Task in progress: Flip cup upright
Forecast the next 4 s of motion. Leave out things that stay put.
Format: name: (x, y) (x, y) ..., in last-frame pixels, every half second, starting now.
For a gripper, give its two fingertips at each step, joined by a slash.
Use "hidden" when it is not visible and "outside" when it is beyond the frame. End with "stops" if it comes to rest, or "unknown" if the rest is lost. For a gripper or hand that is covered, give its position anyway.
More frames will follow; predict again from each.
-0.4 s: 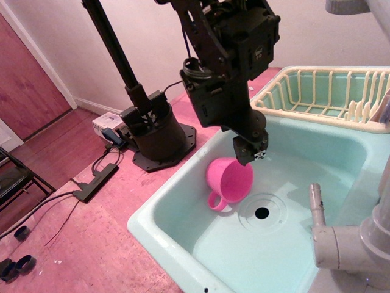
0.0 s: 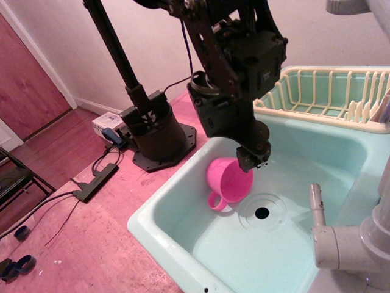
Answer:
pink plastic cup: (230, 182) (228, 181) (226, 180) (226, 176) (233, 173) stops
black robot gripper: (246, 171)/(261, 165) (236, 174)/(248, 170) (226, 177)/(235, 174) (218, 179)/(224, 177) (235, 169)/(240, 166) (246, 146)/(261, 141) (249, 125)/(265, 118) (252, 103)/(269, 94) (253, 99)/(269, 89)

